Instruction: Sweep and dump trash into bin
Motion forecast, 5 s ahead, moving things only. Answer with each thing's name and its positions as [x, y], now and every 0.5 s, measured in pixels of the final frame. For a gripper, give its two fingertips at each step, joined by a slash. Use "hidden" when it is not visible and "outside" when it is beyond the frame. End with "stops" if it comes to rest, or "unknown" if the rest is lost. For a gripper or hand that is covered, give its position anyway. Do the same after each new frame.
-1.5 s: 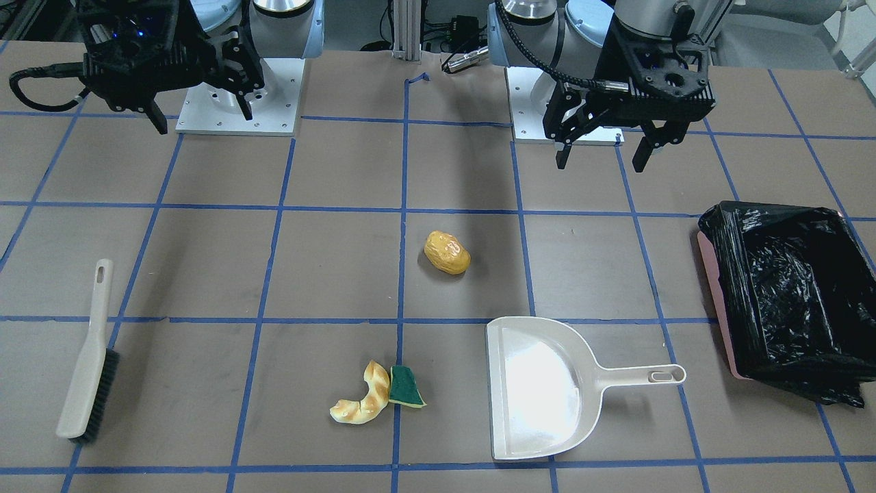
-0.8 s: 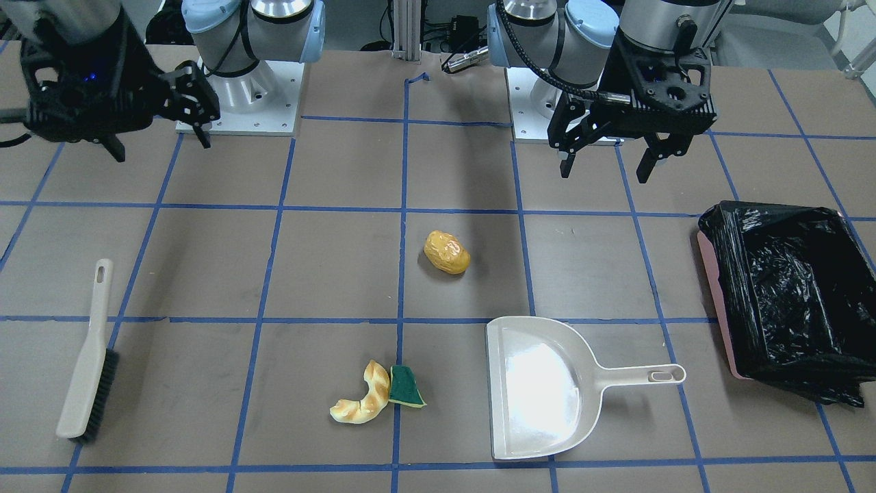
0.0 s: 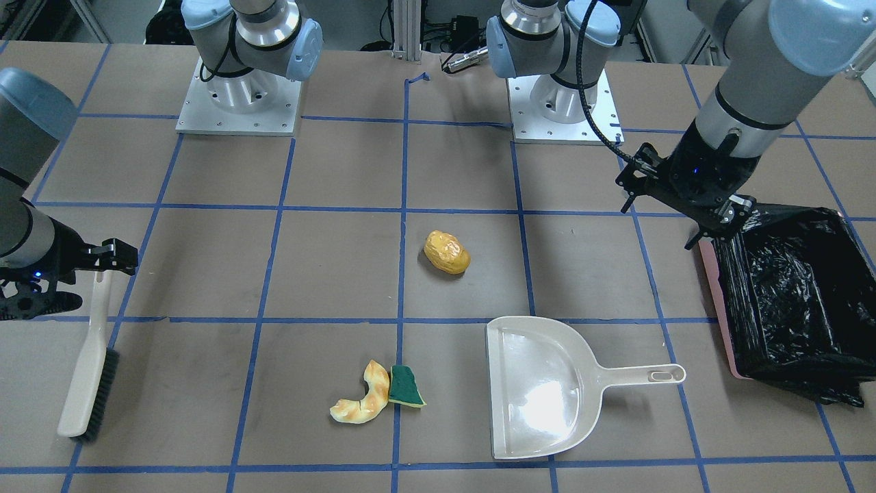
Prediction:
white hand brush: [90, 360] [92, 360] [93, 360] [94, 360] [102, 359] [231, 381] [338, 387] [413, 370] [492, 359] [479, 359] [450, 351]
white dustpan: [557, 386] [557, 386] [557, 386] [557, 386] [557, 386] [557, 386] [557, 388] [556, 393] [556, 393] [554, 379] [552, 359]
curved croissant: [364, 396] [364, 396] [364, 396] [364, 396] [364, 396] [364, 396] [387, 388] [443, 370] [520, 366] [527, 355] [523, 337]
green and yellow sponge: [405, 388] [405, 388] [405, 388] [405, 388] [405, 388] [405, 388] [425, 378] [475, 355] [554, 361] [562, 351] [560, 335]
robot's left gripper: [682, 244]/[625, 211] [693, 300]/[648, 255] [693, 357]/[667, 303] [669, 384]/[648, 330] [662, 397]/[642, 344] [655, 395]/[635, 344] [645, 393]/[629, 351] [637, 382]/[630, 364] [637, 382]/[630, 364] [640, 379]/[633, 360] [627, 335]/[623, 317]
robot's right gripper: [133, 270]/[77, 279] [130, 276]/[82, 283] [125, 278]/[88, 282] [112, 281]/[96, 282] [144, 276]/[126, 276] [250, 292]/[233, 293] [348, 299]/[332, 298] [416, 284]/[402, 284] [502, 274]/[488, 274] [511, 270]/[495, 269] [447, 247]/[431, 245]

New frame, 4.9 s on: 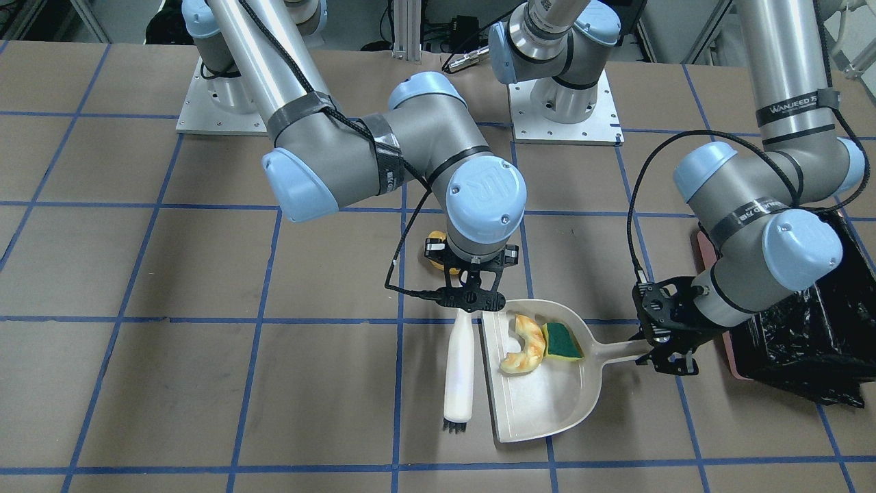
white hand brush: [460, 360] [411, 312] [362, 264] [376, 239] [410, 221] [444, 223] [480, 243] [474, 254] [401, 270] [284, 301] [168, 332]
white dustpan: [553, 367] [548, 325] [543, 284] [542, 273] [542, 271] [544, 270] [546, 271] [555, 273] [606, 269] [706, 257] [805, 245]
curved croissant: [524, 345] [521, 307] [517, 268] [516, 258] [517, 257] [521, 260] [527, 267] [534, 272] [584, 269] [686, 259] [787, 249]
green and yellow sponge: [561, 342] [556, 304] [551, 265] [551, 255] [551, 253] [553, 252] [555, 251] [563, 251] [609, 244] [699, 226] [789, 208]
yellow-brown potato: [446, 252] [446, 252] [446, 252] [447, 252] [448, 252] [471, 264] [515, 288] [541, 301] [600, 297] [717, 283] [834, 269]
robot's left gripper: [631, 346]/[626, 328] [621, 298]/[619, 282] [617, 273]/[614, 258] [616, 271]/[613, 255] [616, 271]/[613, 255] [616, 271]/[613, 255] [616, 271]/[614, 255] [628, 271]/[624, 256] [650, 273]/[645, 258] [745, 251]/[733, 236] outside/[863, 178]
robot's right gripper: [460, 255]/[445, 253] [393, 199]/[377, 195] [387, 171]/[373, 168] [424, 150]/[411, 146] [450, 146]/[439, 142] [482, 171]/[470, 168] [514, 186]/[501, 184] [489, 183]/[476, 181] [429, 184]/[415, 182] [324, 201]/[308, 200] [202, 245]/[185, 243]

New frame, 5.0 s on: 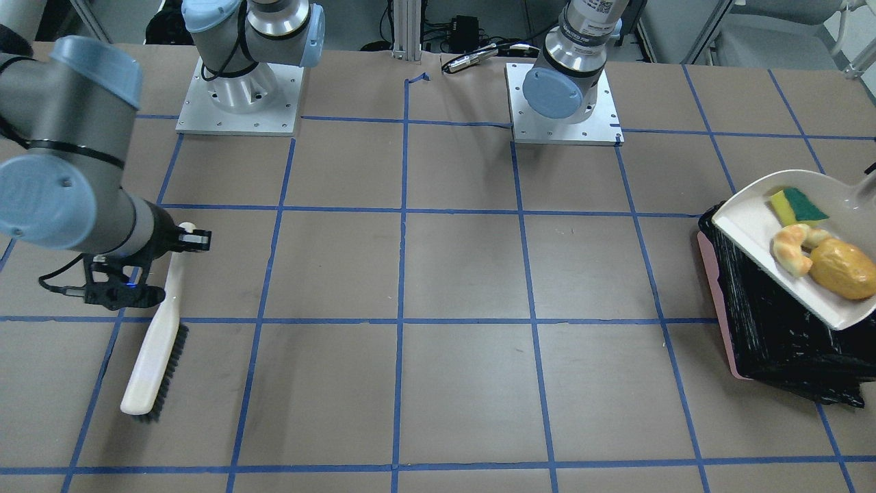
white hand brush: [159, 334] [141, 341] [124, 348] [107, 355] stops
white dustpan: [813, 244] [829, 236] [845, 228] [861, 220] [867, 228] [849, 249] [789, 290] [696, 347] [629, 376] [573, 394] [568, 395]
green and yellow sponge: [797, 207] [804, 220] [812, 233] [819, 247] [797, 278] hidden hidden [780, 293] hidden hidden hidden
yellow-brown potato: [843, 268] [819, 282] [795, 295] [771, 308] [773, 309] hidden hidden [775, 308] stops
robot's left gripper: outside/[869, 176] outside outside outside outside outside outside [811, 339]/[798, 319] [707, 386]/[699, 366] [662, 400]/[657, 380] [645, 395]/[640, 375]
robot's right gripper: [195, 247]/[178, 245] [133, 272]/[116, 271] [127, 281]/[111, 281] [133, 277]/[117, 277] [141, 277]/[102, 277] [135, 268]/[74, 268] [184, 208]/[115, 208] [210, 138]/[135, 137] [225, 109]/[151, 112] [238, 110]/[165, 115] [239, 112]/[166, 118]

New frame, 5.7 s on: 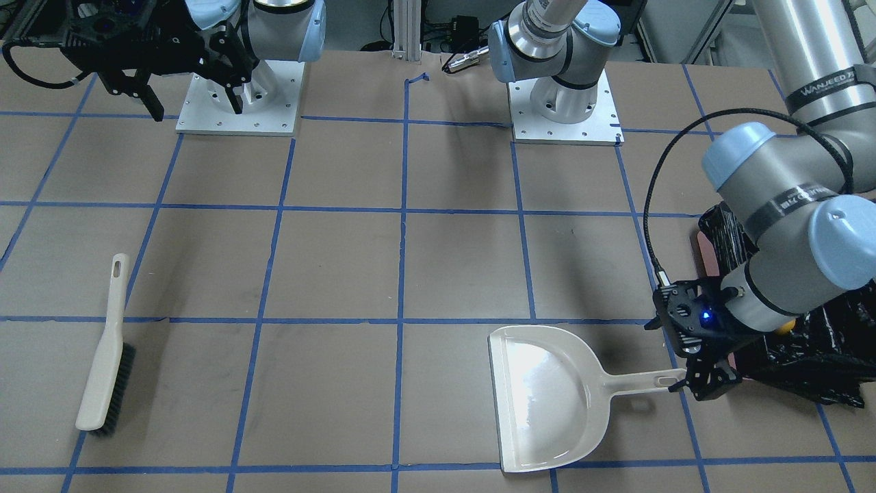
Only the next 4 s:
robot's left gripper: [670, 389]/[648, 333] [630, 328]/[595, 272] [600, 259]/[546, 215] [619, 192]/[551, 167] [628, 164]/[559, 152] [624, 165]/[557, 155] stops
robot's right gripper: [238, 111]/[166, 118] [234, 115]/[161, 121] [221, 137]/[144, 145] [201, 146]/[123, 153] stops

